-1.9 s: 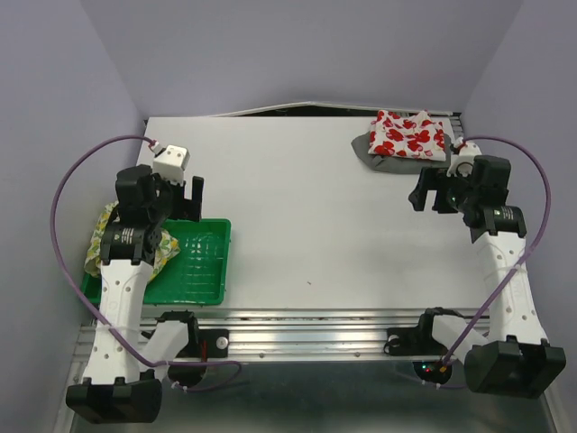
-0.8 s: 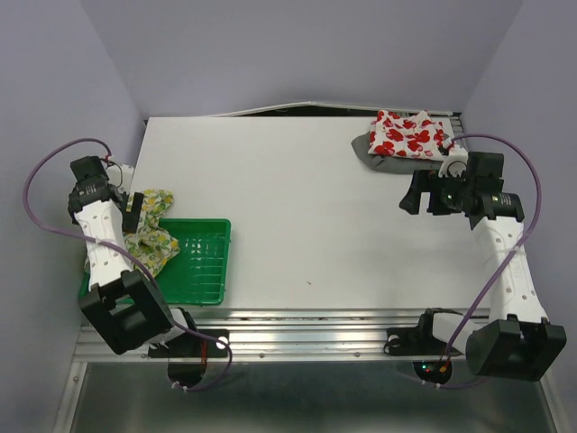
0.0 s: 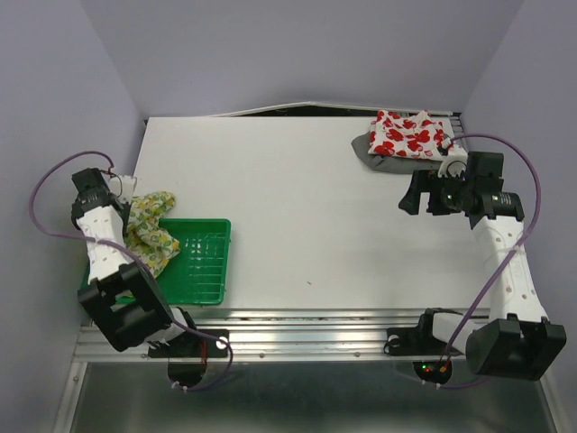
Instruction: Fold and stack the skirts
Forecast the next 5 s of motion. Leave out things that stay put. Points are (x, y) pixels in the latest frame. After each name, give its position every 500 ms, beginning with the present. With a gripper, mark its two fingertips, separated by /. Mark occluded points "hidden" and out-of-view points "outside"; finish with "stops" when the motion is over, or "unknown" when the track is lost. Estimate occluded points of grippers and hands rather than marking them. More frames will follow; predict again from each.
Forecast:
lemon-print skirt: (134, 240) (172, 194) (238, 180) (308, 211) (317, 212) (318, 210) (318, 210) (318, 208) (312, 200) (310, 198) (307, 196)
robot's left gripper: (114, 236)/(114, 236) (117, 138)/(117, 138) (240, 109)/(240, 109) (313, 169)/(313, 169) (317, 179)/(325, 183) (271, 163)/(290, 177) (289, 237)/(296, 262) (313, 214)/(317, 226) (310, 146)/(310, 146) (301, 174)/(301, 174) (297, 163)/(297, 163)
robot's right gripper: (400, 203)/(427, 202) (397, 199)/(424, 198) (396, 198)/(422, 198) (393, 200)/(419, 201) (390, 211)/(408, 210) (370, 244)/(388, 238) (373, 244)/(392, 238) (374, 243)/(393, 238) (370, 227)/(389, 224) (350, 227)/(364, 225) (343, 214)/(357, 211)

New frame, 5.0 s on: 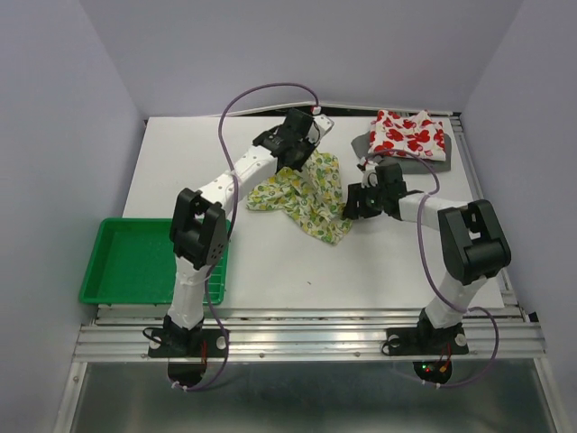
lemon-print skirt: (307, 196) (311, 187) (315, 178) (317, 186) (317, 198) (309, 124) (308, 169) (326, 204) (325, 213) (323, 215) (318, 214)
robot's left gripper: (298, 161)/(298, 161) (281, 149)/(281, 149) (265, 109)/(265, 109) (258, 149)/(258, 149) (260, 152)/(260, 152) (248, 67)/(248, 67) (256, 176)/(256, 176) (250, 211)/(257, 221) (257, 227)/(263, 243) (293, 252)/(294, 259) (288, 265)/(288, 268)
robot's right gripper: (342, 214)/(355, 211) (358, 199)/(358, 199) (387, 124)/(387, 124) (394, 153)/(394, 153) (389, 154)/(389, 154) (376, 85)/(376, 85) (370, 174)/(370, 174) (390, 223)/(390, 223) (389, 242)/(400, 230) (388, 246)/(393, 242) (392, 244)/(396, 241)

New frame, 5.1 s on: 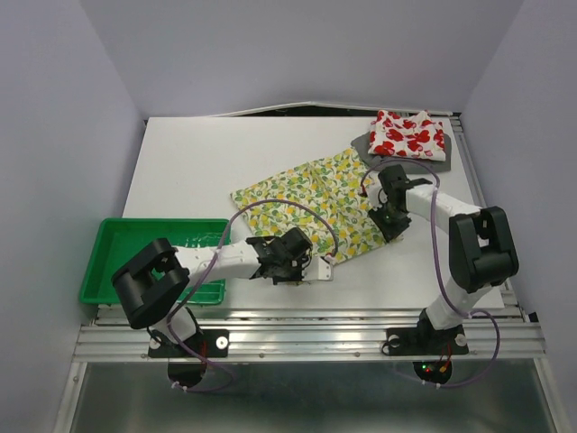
lemon-print skirt: (317, 214) (316, 214) (321, 215) (324, 215) (323, 210) (323, 209) (323, 209) (329, 224) (323, 242) (316, 252) (313, 250)
robot's left gripper: (289, 271)/(289, 275) (284, 257)/(285, 272) (279, 257)/(280, 274) (282, 266)/(280, 279) (298, 271)/(294, 285) (316, 275)/(311, 289) (314, 266)/(308, 280) (347, 280)/(347, 280) (378, 294)/(375, 303) (293, 156)/(299, 167) (272, 172)/(278, 183)
robot's right gripper: (390, 240)/(395, 237) (385, 211)/(398, 204) (394, 224)/(396, 223) (397, 232)/(397, 232) (396, 214)/(396, 214) (395, 210)/(395, 210) (395, 210)/(395, 210) (392, 207)/(392, 207) (373, 202)/(373, 202) (357, 194)/(357, 194) (353, 194)/(353, 194)

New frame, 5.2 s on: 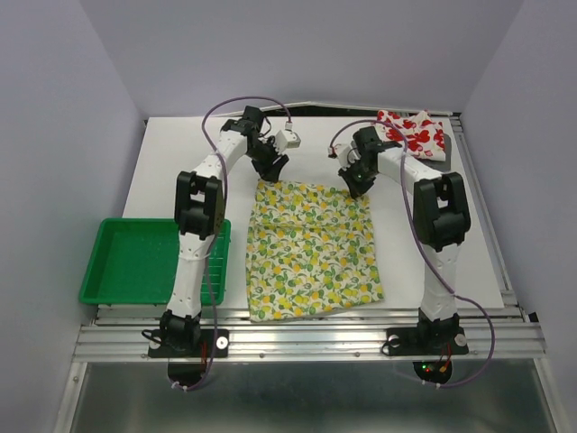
lemon-print skirt: (312, 250) (312, 250) (312, 250) (313, 238) (314, 223) (310, 231) (310, 233) (311, 235) (311, 244) stops
robot's left gripper: (272, 171)/(278, 181) (266, 182)/(268, 186) (265, 183)/(265, 183) (265, 172)/(265, 172) (261, 139)/(261, 139) (258, 196)/(258, 196) (259, 210)/(259, 210) (258, 209)/(258, 209) (255, 247)/(255, 247) (255, 247)/(255, 247) (253, 253)/(256, 270)
robot's right gripper: (353, 196)/(353, 196) (349, 195)/(356, 188) (353, 194)/(358, 187) (356, 182)/(356, 182) (362, 162)/(362, 162) (361, 192)/(361, 192) (361, 202)/(361, 202) (365, 206)/(365, 206) (361, 242)/(361, 242) (362, 234)/(362, 234) (358, 258)/(369, 241)

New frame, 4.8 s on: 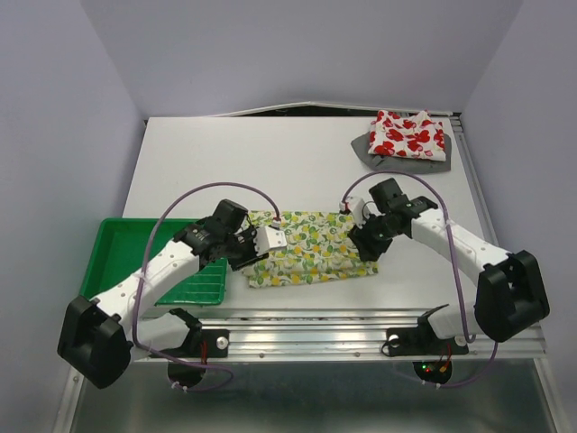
robot's left gripper: (253, 253)/(255, 263) (256, 253)/(258, 262) (294, 265)/(294, 275) (340, 265)/(340, 274) (346, 277)/(346, 279) (353, 276)/(353, 276) (356, 266)/(355, 277) (350, 273)/(350, 273) (357, 271)/(357, 271) (352, 270)/(351, 281) (294, 209)/(298, 222)
robot's right gripper: (361, 259)/(368, 248) (355, 241)/(363, 231) (380, 238)/(389, 236) (377, 251)/(383, 252) (374, 253)/(379, 254) (373, 254)/(378, 255) (372, 255)/(378, 256) (372, 255)/(378, 256) (372, 255)/(378, 256) (372, 233)/(388, 234) (344, 204)/(355, 196)

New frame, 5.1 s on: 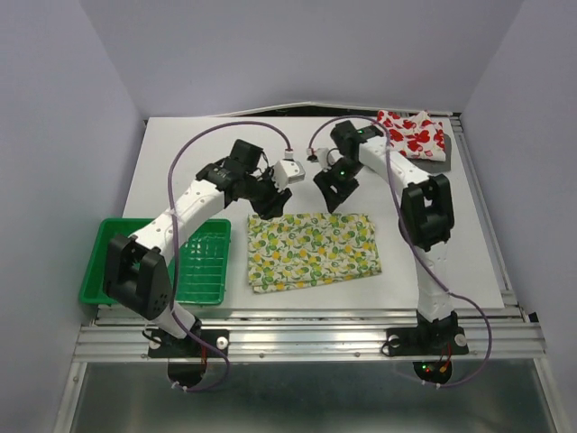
lemon-print skirt: (312, 251) (312, 251) (311, 252) (310, 244) (319, 234) (333, 228) (333, 231) (328, 230) stops
robot's left gripper: (279, 204)/(284, 216) (258, 194)/(265, 205) (250, 187)/(259, 198) (249, 187)/(258, 198) (242, 194)/(251, 202) (266, 218)/(270, 222) (281, 216)/(283, 217) (273, 190)/(281, 194) (288, 188)/(293, 196) (313, 217)/(313, 217) (309, 221)/(309, 221)
robot's right gripper: (331, 211)/(340, 203) (290, 213)/(298, 202) (281, 220)/(283, 216) (284, 216)/(284, 216) (336, 181)/(336, 181) (352, 197)/(367, 192) (364, 236)/(374, 236) (352, 244)/(366, 248) (360, 214)/(370, 213) (347, 256)/(356, 242) (340, 281)/(343, 259)

